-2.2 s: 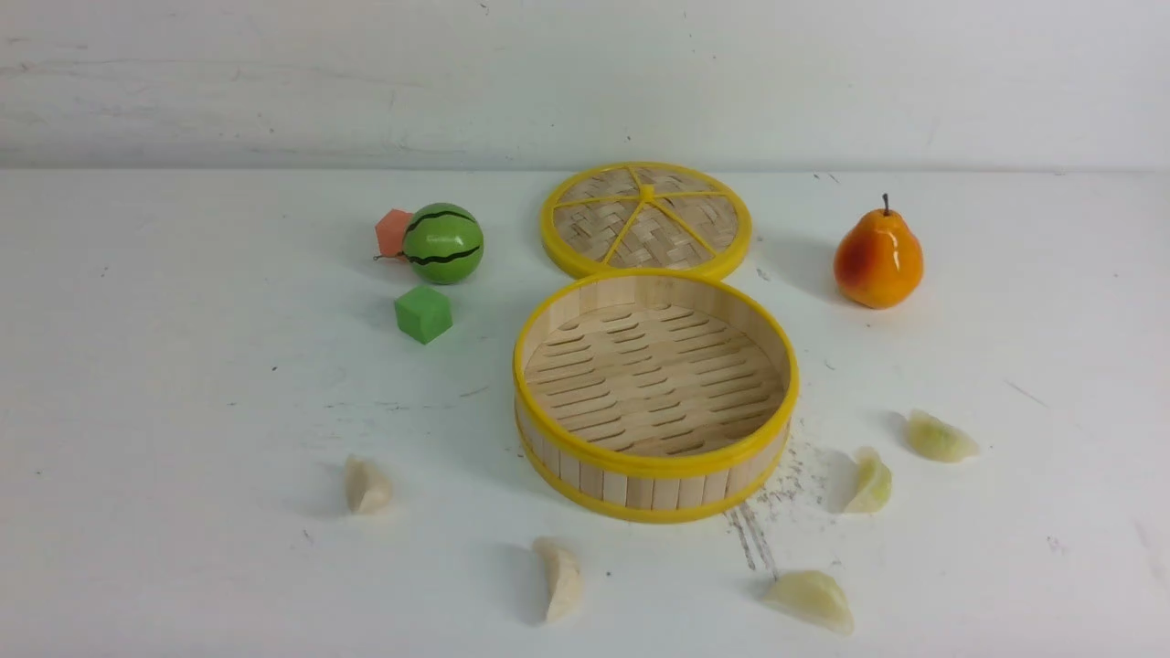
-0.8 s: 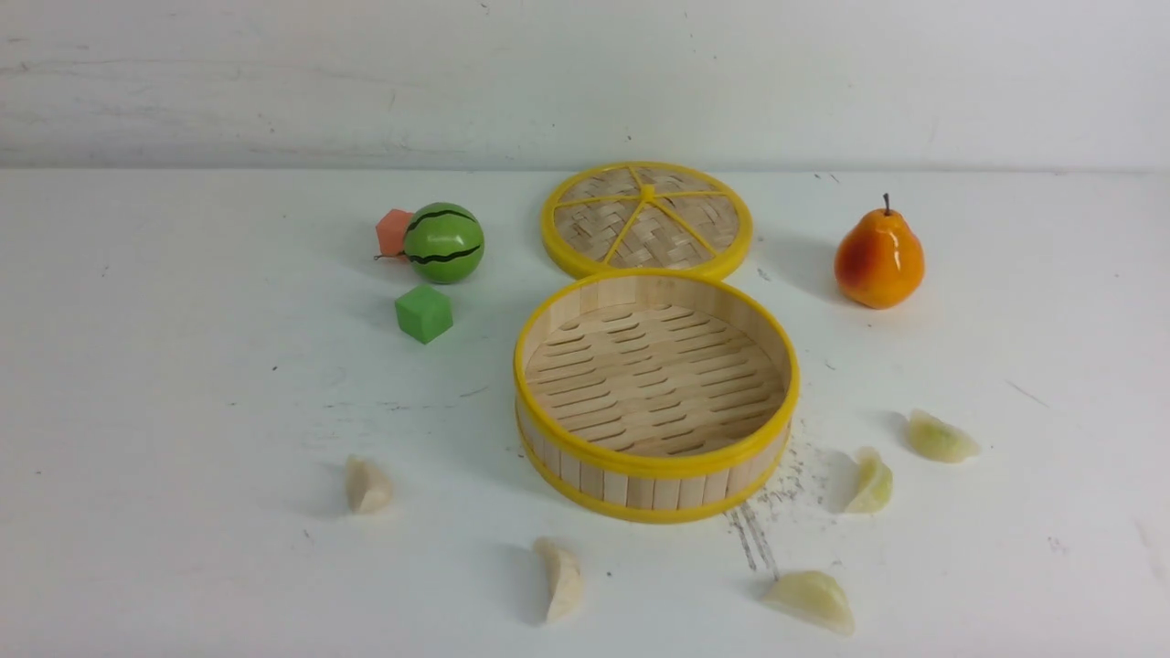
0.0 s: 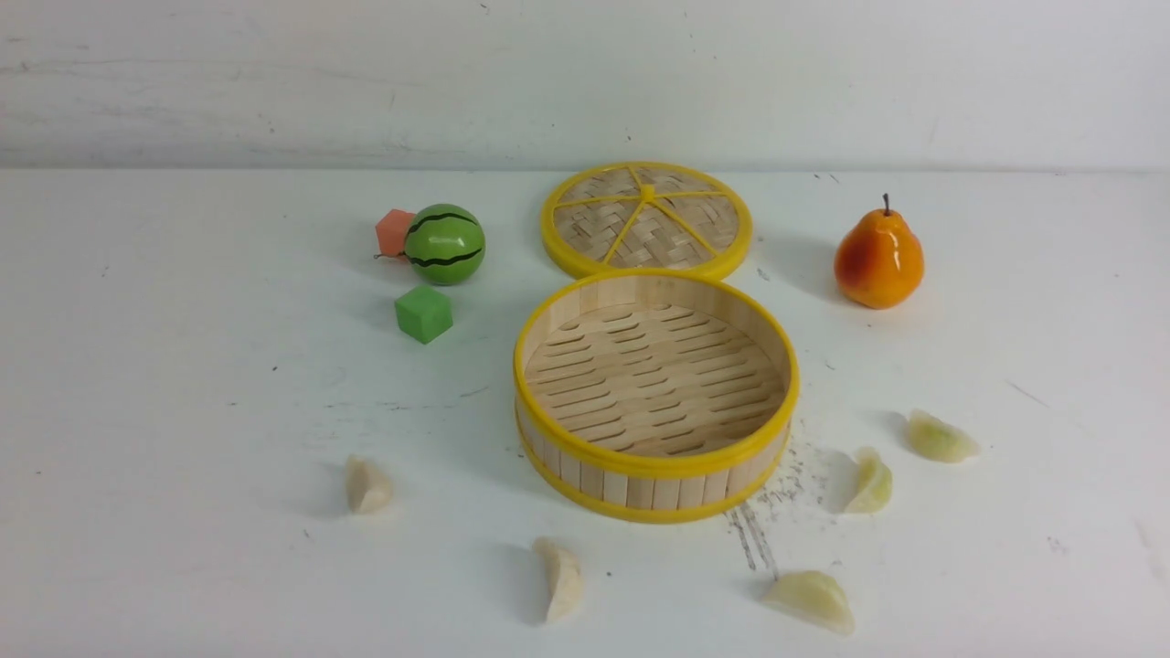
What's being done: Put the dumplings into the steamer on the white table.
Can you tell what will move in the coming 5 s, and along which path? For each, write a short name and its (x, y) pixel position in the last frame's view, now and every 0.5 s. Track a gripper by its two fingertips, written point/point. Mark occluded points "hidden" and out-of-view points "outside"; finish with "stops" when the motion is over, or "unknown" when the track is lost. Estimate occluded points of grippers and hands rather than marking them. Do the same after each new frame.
white dumpling: (367, 484) (367, 484) (367, 484) (367, 484) (367, 484) (367, 484) (367, 484) (374, 453) (436, 386) (653, 283) hidden
robot's left gripper: outside outside/(27, 638) outside outside (89, 547)/(89, 547) (286, 483)/(331, 488) (279, 466)/(375, 448) (342, 502)/(403, 489) (426, 345)/(460, 341) (685, 312)/(719, 316) (684, 344)/(716, 347)
robot's right gripper: outside outside outside outside (1018, 419)/(1019, 419) (949, 580)/(950, 579) (956, 570)/(958, 568) (949, 557)/(952, 553) (945, 546)/(950, 539) (1016, 647)/(1021, 639) outside

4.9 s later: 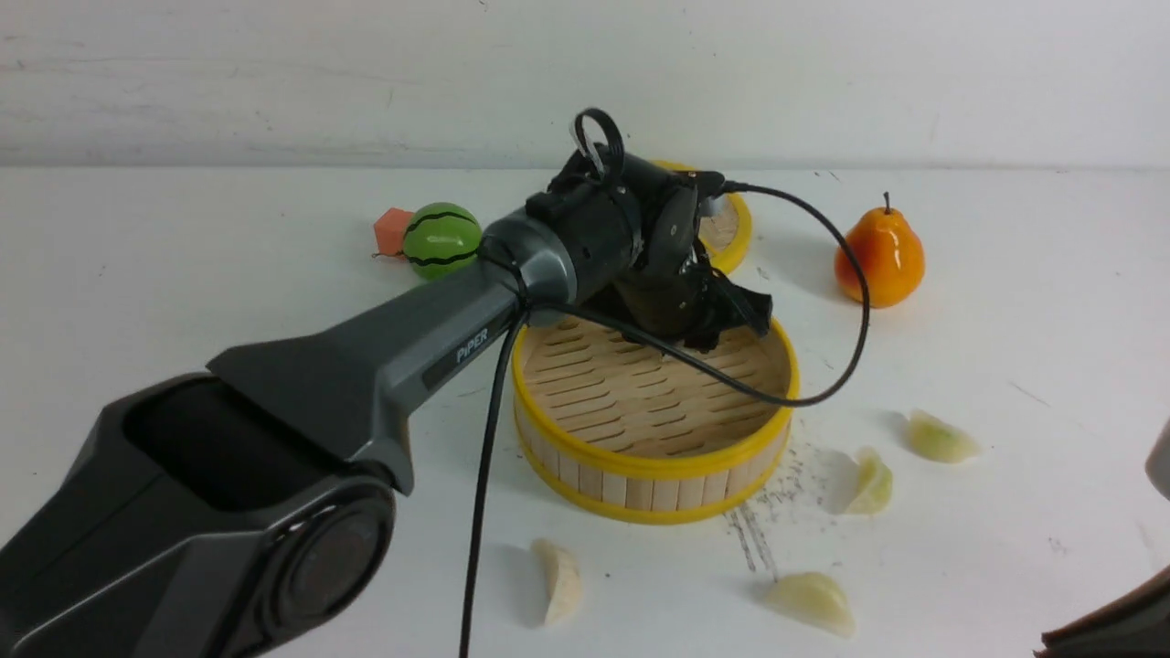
white dumpling: (559, 579) (559, 579) (558, 581) (557, 584) (554, 558) (558, 423) (604, 340) (617, 348) stops
robot's left gripper: (684, 340)/(715, 343) (626, 268)/(710, 280) (479, 282)/(550, 302) (488, 560)/(552, 569) (533, 587)/(582, 592) (563, 397)/(592, 404) (605, 344)/(630, 346) (604, 346)/(651, 350) (529, 54)/(560, 58) (380, 274)/(380, 274) (113, 612)/(113, 612)
robot's right gripper: outside (1054, 656)/(1059, 646) (1043, 625)/(1049, 615) (1034, 598)/(1040, 589) (1032, 595)/(1039, 584) (1030, 590)/(1038, 578) (1028, 590)/(1038, 575) (1027, 577)/(1039, 560) (963, 535)/(970, 527) (860, 586)/(863, 581) (782, 613)/(821, 553)

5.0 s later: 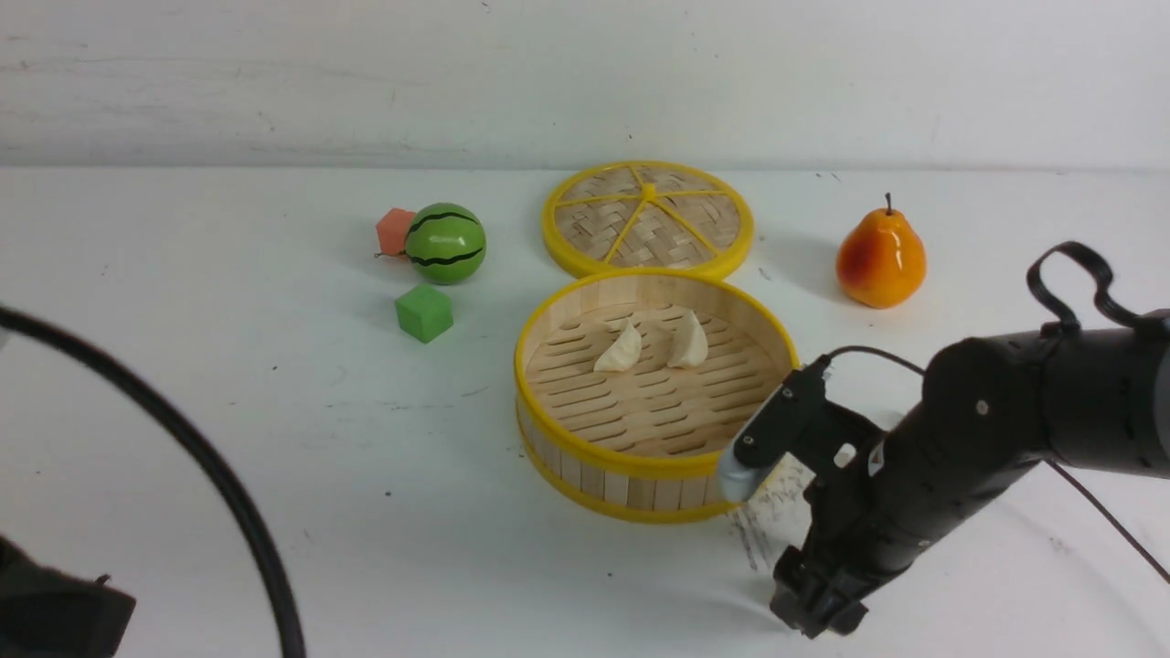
pale green dumpling: hidden (749, 504) (636, 382) (605, 420) stops
pale green dumpling: hidden hidden (870, 483) (870, 483) (870, 483) (870, 484) (826, 447) (698, 331) (660, 415) stops
robot's left gripper: (113, 612)/(113, 612) (77, 638)/(77, 638) (79, 633)/(79, 633) outside (65, 630)/(66, 630) (80, 595)/(83, 597) (61, 587)/(66, 589) (55, 580)/(63, 582) (24, 623)/(33, 626) (21, 622)/(32, 626) (35, 595)/(47, 599)
robot's right gripper: (782, 613)/(821, 553) (744, 513)/(766, 488) (587, 367)/(615, 353) (595, 414)/(651, 384) (839, 418)/(894, 395) (859, 466)/(905, 464) (848, 490)/(874, 490) (678, 320)/(703, 311) (631, 402)/(667, 385) (835, 343)/(899, 316) (917, 416)/(970, 390)

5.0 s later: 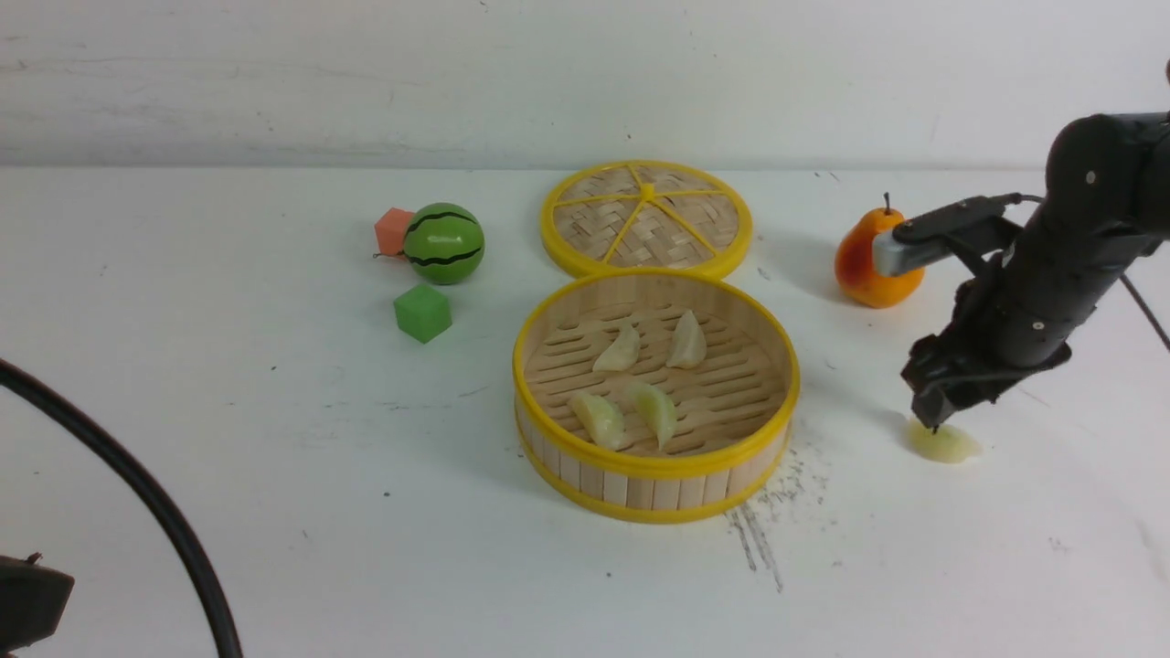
pale green dumpling: (940, 439) (943, 445) (938, 453) (938, 453) (939, 455) (895, 448) (807, 429) (720, 409) (697, 404) stops
robot's left gripper: (35, 595)/(47, 599) (33, 595)/(48, 600) (18, 586)/(36, 593) outside/(19, 619) (16, 576)/(39, 585) (14, 576)/(38, 585) (5, 586)/(32, 598) outside outside outside outside
robot's right gripper: (920, 416)/(974, 391) (930, 452)/(948, 438) (826, 351)/(827, 350) (956, 436)/(958, 435) (907, 447)/(942, 419) (911, 455)/(929, 440) (688, 346)/(708, 331) (680, 392)/(716, 369) (784, 211)/(784, 211) (860, 202)/(862, 200) (1007, 289)/(1010, 283)

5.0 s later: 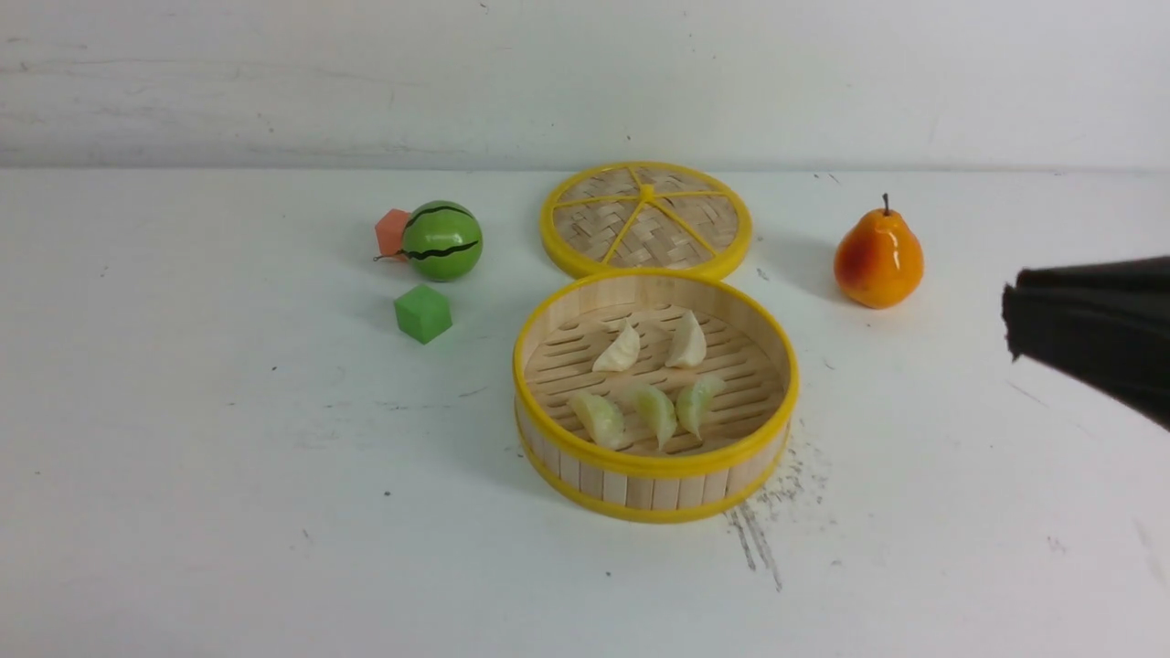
robot's right gripper: (1005, 304)/(1008, 298) (1031, 331)/(1031, 331) outside outside outside outside outside stops

